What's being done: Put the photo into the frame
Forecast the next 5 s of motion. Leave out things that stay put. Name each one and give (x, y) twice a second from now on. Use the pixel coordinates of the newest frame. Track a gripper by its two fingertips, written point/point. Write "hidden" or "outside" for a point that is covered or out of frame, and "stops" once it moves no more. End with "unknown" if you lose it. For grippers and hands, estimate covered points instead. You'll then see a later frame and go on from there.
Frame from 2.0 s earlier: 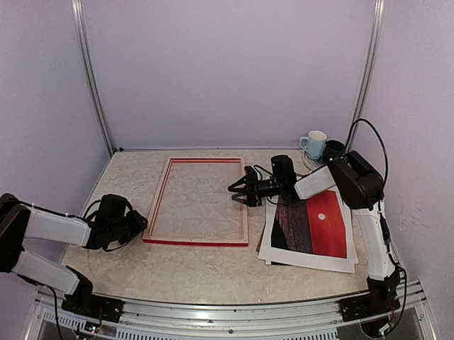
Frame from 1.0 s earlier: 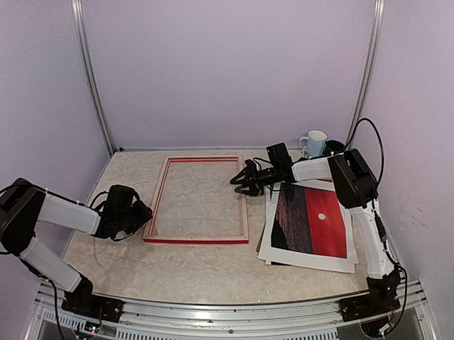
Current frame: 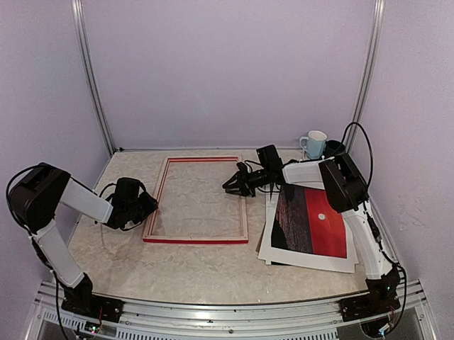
robot's left gripper: (149, 208)/(156, 202) (149, 209)/(156, 203) (143, 212)/(149, 205) stops
robot's right gripper: (224, 187)/(226, 191) (223, 188)/(223, 189) (216, 175)/(217, 175) (218, 186)/(218, 186) (217, 183)/(217, 183) (214, 177)/(214, 177) (215, 183)/(215, 183) (218, 188)/(218, 188) (216, 183)/(216, 183) (215, 181)/(215, 182) (214, 178)/(214, 179)

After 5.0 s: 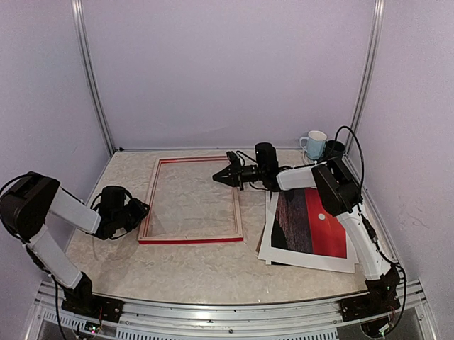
robot's left gripper: (143, 213)/(149, 207) (143, 213)/(149, 206) (136, 209)/(145, 196) (136, 191)/(144, 180) (145, 187)/(151, 179) (147, 185)/(151, 180) stops
robot's right gripper: (214, 178)/(214, 179) (214, 177)/(214, 178) (214, 179)/(214, 179) (214, 179)/(214, 180) (214, 180)/(214, 181) (214, 180)/(214, 180) (214, 178)/(214, 178) (215, 182)/(215, 183) (217, 177)/(219, 184) (222, 177)/(223, 181) (221, 178)/(221, 178)

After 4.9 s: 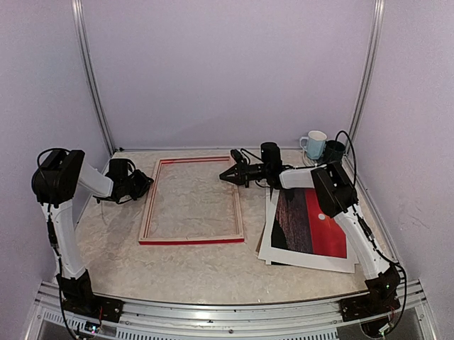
robot's right gripper: (221, 178)/(221, 178) (220, 176)/(220, 176) (218, 176)/(218, 177) (219, 178)/(219, 178) (221, 180)/(221, 183) (222, 182)/(222, 185) (224, 186)/(224, 192) (223, 182)/(223, 183) (217, 176)/(217, 176) (215, 172)/(215, 173) (218, 186)/(218, 187)

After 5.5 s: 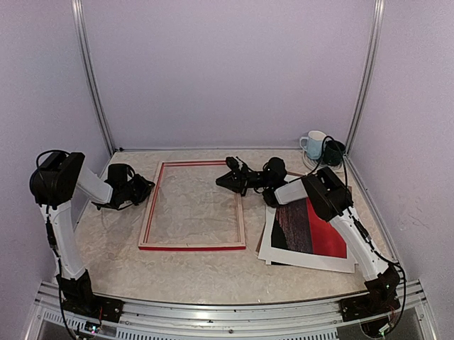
robot's right gripper: (218, 182)/(218, 183) (216, 181)/(216, 181) (214, 185)/(214, 188) (215, 185)/(215, 190) (215, 184)/(216, 191) (217, 191)/(222, 199) (216, 189)/(222, 198) (219, 196)/(227, 204) (222, 199)/(231, 206) (224, 199)/(234, 206) (225, 199)/(236, 206)

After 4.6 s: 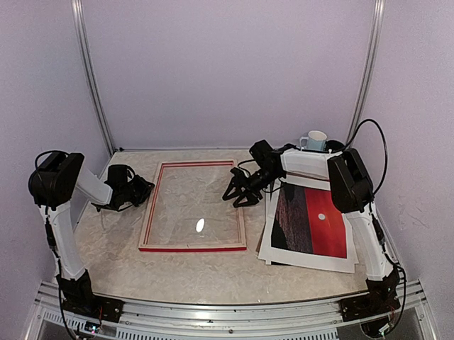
red wooden picture frame: (195, 206) (195, 207) (197, 207) (197, 207) (197, 207) (202, 211) stops
clear acrylic sheet: (195, 204) (195, 205) (197, 206) (197, 206) (197, 206) (202, 211) stops
robot's left gripper: (152, 189)/(154, 186) (152, 190)/(154, 186) (152, 190)/(154, 186) (152, 190)/(154, 187) (153, 191)/(155, 187) (156, 196)/(158, 192) (155, 199)/(158, 195) (155, 201)/(159, 196) (156, 200)/(161, 195) (157, 196)/(162, 193) (157, 195)/(162, 192)
robot's right gripper: (224, 199)/(234, 206) (225, 200)/(236, 206) (226, 203)/(240, 208) (234, 201)/(250, 203) (251, 177)/(263, 178) (253, 183)/(264, 183) (253, 188)/(263, 187) (248, 192)/(258, 191) (246, 194)/(256, 192) (244, 194)/(253, 192) (243, 196)/(251, 194)

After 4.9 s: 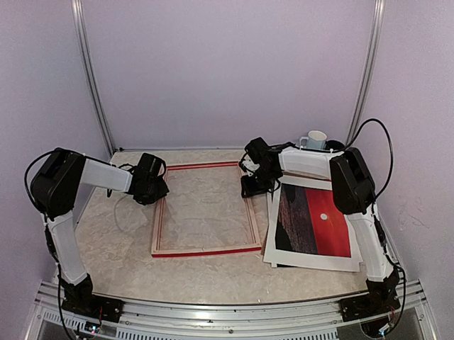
red wooden picture frame: (204, 209) (204, 210) (204, 210) (204, 210) (204, 210) (208, 211) (214, 214) (215, 219) (214, 224) (214, 230) (215, 232)
clear acrylic sheet: (204, 208) (204, 209) (204, 209) (204, 209) (204, 209) (208, 210) (214, 213) (215, 219) (214, 224) (214, 229) (215, 232)
white mat border: (311, 224) (311, 224) (311, 224) (311, 224) (311, 224) (316, 224) (321, 224) stops
robot's left gripper: (157, 195)/(162, 192) (156, 195)/(162, 192) (156, 189)/(163, 186) (156, 190)/(163, 187) (157, 191)/(163, 189) (158, 194)/(163, 192) (162, 200)/(166, 199) (160, 207)/(165, 205) (158, 211)/(162, 210) (160, 216)/(164, 215) (160, 216)/(164, 214)
robot's right gripper: (244, 196)/(251, 194) (244, 194)/(253, 192) (245, 187)/(254, 185) (245, 184)/(253, 182) (243, 183)/(252, 181) (243, 183)/(253, 181) (246, 181)/(255, 179) (243, 181)/(254, 178) (239, 181)/(252, 176) (237, 177)/(252, 172) (239, 177)/(253, 173)

